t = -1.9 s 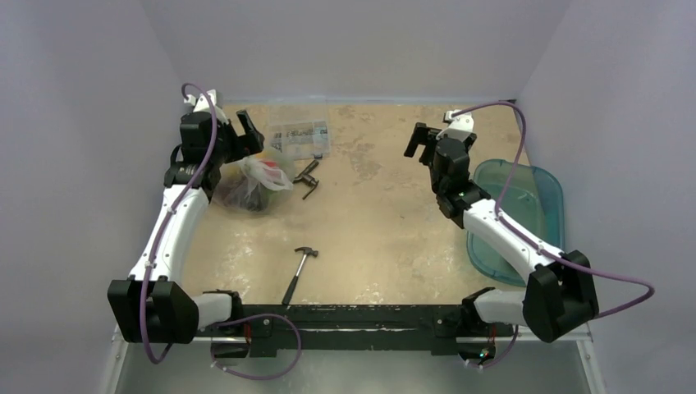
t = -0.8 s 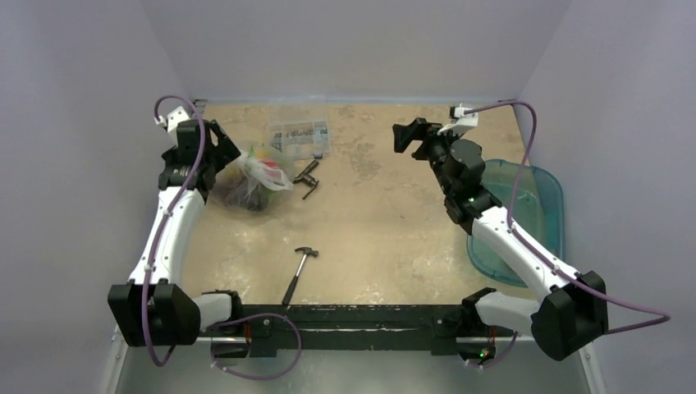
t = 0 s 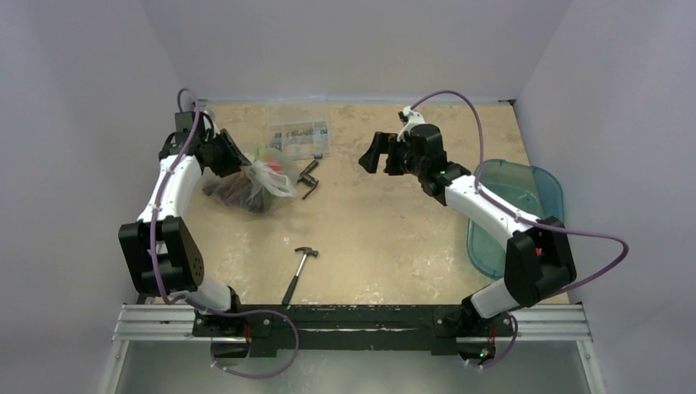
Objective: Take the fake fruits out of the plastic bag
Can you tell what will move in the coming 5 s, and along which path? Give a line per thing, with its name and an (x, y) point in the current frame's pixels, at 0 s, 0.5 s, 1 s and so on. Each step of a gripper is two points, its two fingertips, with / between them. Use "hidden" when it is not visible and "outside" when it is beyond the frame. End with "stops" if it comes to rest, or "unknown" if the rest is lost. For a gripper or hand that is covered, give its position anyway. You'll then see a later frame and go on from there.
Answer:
clear plastic bag: (252, 182) (286, 187) (322, 199) (324, 200) (325, 201) stops
yellow fake banana: hidden (269, 176) (314, 188) (316, 189) (317, 189) (319, 189) (323, 187) (325, 186) (326, 187) stops
red fake fruit: (273, 169) (309, 188) (352, 209) (354, 211) (355, 214) (355, 217) (355, 221) stops
dark purple fake grapes: (231, 190) (266, 196) (307, 206) (308, 206) (309, 207) (308, 206) (308, 204) (307, 201) (305, 202) (307, 206) (311, 208)
dark metal crank tool: (308, 177) (324, 170) (343, 169) hidden hidden hidden (348, 168) stops
robot's left gripper: (242, 168)/(249, 163) (287, 164)/(288, 164) (325, 180)/(325, 180) (328, 183)/(329, 183) (326, 183)/(327, 183) (324, 182)/(325, 183) (317, 176)/(318, 176) (301, 165)/(324, 172) (314, 161)/(333, 171) (322, 176)/(324, 177) (313, 170)/(314, 170)
robot's right gripper: (359, 161)/(386, 161) (354, 167)/(382, 166) (345, 174)/(372, 170) (329, 178)/(347, 172) (332, 181)/(343, 176) (328, 188)/(338, 184) (357, 182)/(357, 183) (352, 181)/(353, 181) (347, 186)/(347, 186) (347, 183)/(348, 183) (366, 186)/(367, 187)

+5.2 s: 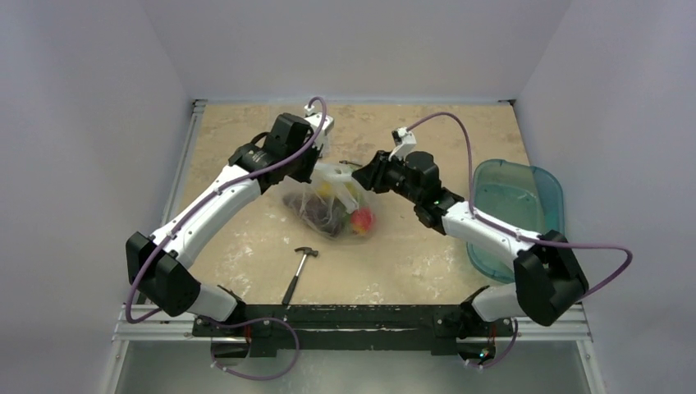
robot's left gripper: (311, 170)/(312, 170) (314, 173)/(315, 173) (316, 173)/(317, 174) (307, 167)/(307, 167) (295, 154)/(325, 170) (310, 161)/(330, 174) (308, 165)/(309, 165) (304, 160)/(305, 160) (308, 161)/(309, 162) (304, 156)/(322, 167) (328, 166)/(344, 192)
robot's right gripper: (353, 173)/(359, 173) (338, 185)/(349, 177) (338, 181)/(345, 176) (360, 181)/(361, 181) (350, 190)/(351, 190) (347, 194)/(348, 193) (355, 186)/(356, 185) (352, 179)/(368, 170) (343, 155)/(348, 152) stops

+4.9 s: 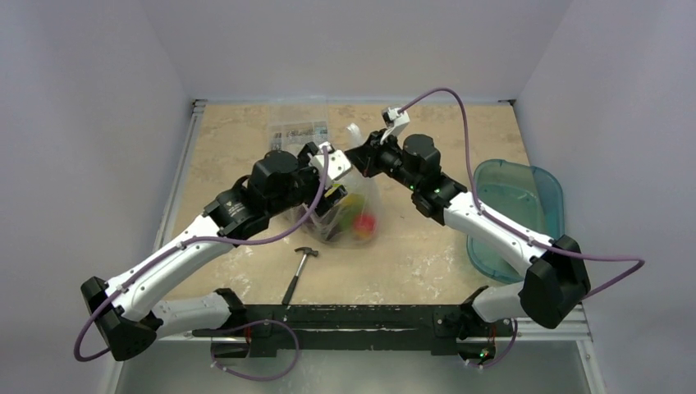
clear plastic bag: (335, 205) (337, 205) (335, 190) (334, 171) (343, 163) (347, 181) (347, 182) (347, 174) (349, 160) (353, 170) (354, 174)
yellow fake banana: (339, 198) (343, 198) (342, 194) (341, 186) (349, 169) (352, 168) stops
red fake fruit: (364, 226) (364, 226) (368, 217) (374, 201) (384, 173) (387, 180) (387, 180) (387, 176) stops
green fake fruit: hidden hidden hidden (344, 177) (346, 160) (348, 160) (350, 160) (351, 159) (349, 155) (347, 153) (355, 155)
dark purple fake grapes: (320, 217) (322, 216) (319, 212) (318, 207) (327, 197) (326, 205) (326, 205) (329, 201) (336, 195) (340, 203) (343, 207)
robot's left gripper: (325, 165)/(342, 191) (335, 169)/(343, 181) (309, 144)/(309, 144) (271, 112)/(272, 112) (290, 142)/(291, 142) (304, 159)/(304, 159) (302, 161)/(316, 159) (319, 147)/(332, 148) (286, 129)/(286, 129) (304, 163)/(304, 163) (315, 197)/(316, 197)
robot's right gripper: (346, 152)/(348, 151) (347, 155)/(348, 155) (350, 153)/(352, 153) (368, 97)/(369, 97) (361, 84)/(369, 83) (368, 130)/(401, 131) (367, 143)/(401, 146) (376, 138)/(392, 142) (383, 95)/(383, 96) (386, 121)/(388, 124) (368, 148)/(389, 154)

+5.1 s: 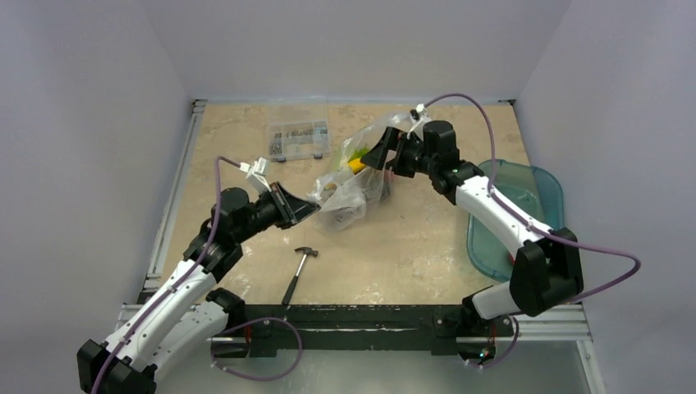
clear plastic bag: (355, 175) (356, 177) (356, 178) (355, 178) (351, 183) (347, 189) (350, 181) (349, 181) (347, 185) stops
yellow fake banana: (357, 164) (356, 166) (356, 167) (356, 167) (356, 169) (357, 174) (349, 185) (346, 180) (346, 172) stops
red fake fruit: (387, 172) (385, 171) (384, 170) (384, 170) hidden hidden (387, 187) (382, 184) (376, 181) stops
green fake fruit: (357, 156) (354, 156) (352, 157) (352, 157) (353, 160) (351, 165) (343, 172) (338, 170) (335, 164) stops
dark purple fake grapes: (344, 208) (344, 208) (344, 209) (344, 209) (343, 211) (342, 214) (338, 216) (332, 217) (325, 218) stops
robot's left gripper: (318, 205)/(318, 205) (317, 236)/(323, 235) (298, 168)/(324, 175) (320, 153)/(346, 153) (337, 189)/(338, 189) (340, 184)/(340, 184) (329, 153)/(330, 153) (298, 141)/(298, 141) (302, 167)/(310, 164) (301, 186)/(318, 187) (271, 125)/(299, 136)
robot's right gripper: (363, 158)/(385, 165) (373, 178)/(375, 179) (374, 173)/(375, 174) (375, 174)/(377, 174) (369, 178)/(385, 180) (346, 202)/(368, 209) (368, 178)/(368, 178) (379, 184)/(380, 185) (378, 198)/(383, 197) (384, 172)/(414, 165) (383, 170)/(409, 166)

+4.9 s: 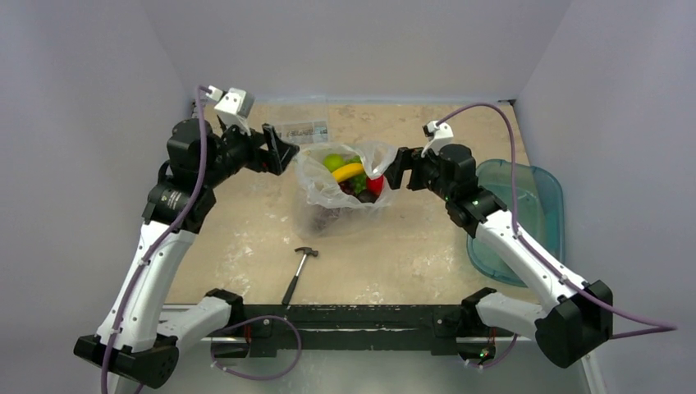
clear plastic bag: (344, 187) (344, 187) (344, 187) (345, 183) (343, 177) (341, 177) (342, 177) (339, 182) (332, 194) (332, 198) (333, 202)
yellow fake banana: (347, 172) (347, 172) (347, 172) (346, 172) (344, 173) (342, 172) (343, 172) (339, 174) (330, 181) stops
green fake fruit: (334, 163) (334, 163) (334, 163) (334, 165) (327, 167) (324, 168) stops
dark purple fake grapes: (325, 218) (325, 218) (325, 218) (326, 218) (328, 218) (328, 218) (328, 218) (331, 212) (336, 198) (338, 201) (339, 205)
robot's left gripper: (270, 136)/(298, 145) (319, 111)/(338, 133) (350, 133)/(358, 160) (354, 142)/(354, 143) (322, 136)/(322, 136) (300, 131)/(321, 130) (274, 167)/(301, 160) (300, 174)/(308, 171) (293, 214)/(294, 214) (292, 226)/(292, 226) (293, 225)/(294, 226)
robot's right gripper: (384, 170)/(410, 165) (380, 171)/(403, 167) (376, 172)/(399, 168) (382, 167)/(385, 166) (383, 177)/(383, 177) (384, 153)/(397, 155) (397, 167)/(426, 165) (344, 182)/(359, 174) (329, 234)/(338, 229) (328, 207)/(341, 203) (320, 217)/(328, 215)

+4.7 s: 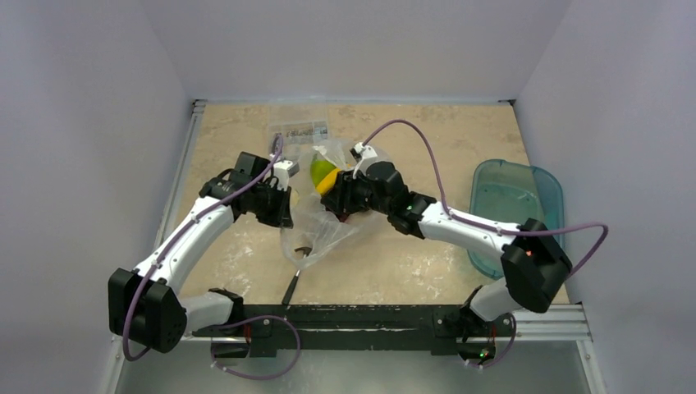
clear plastic bag: (332, 200) (334, 204) (337, 204) (337, 202) (336, 201) (336, 200) (335, 200) (335, 203) (335, 207) (330, 211) (323, 218)
yellow fake banana: (328, 181) (328, 182) (329, 182) (332, 181) (335, 180) (338, 179) (333, 187) (329, 197) (329, 198) (322, 198) (325, 219)
green fake fruit: (321, 170) (321, 171) (322, 171) (323, 171) (325, 171) (326, 171) (325, 172) (322, 172) (322, 175) (328, 179) (324, 189)
dark purple fake grapes: (340, 206) (338, 205) (338, 207) (339, 206) (340, 205) (341, 205) (342, 206) (343, 210) (343, 212) (342, 213) (341, 220)
robot's right gripper: (323, 200)/(335, 196) (326, 210)/(336, 210) (325, 178)/(347, 188) (329, 171)/(347, 181) (330, 170)/(339, 175) (341, 164)/(349, 170) (332, 175)/(339, 180) (323, 192)/(330, 193) (325, 194)/(331, 192) (318, 197)/(320, 193) (325, 225)/(325, 221)

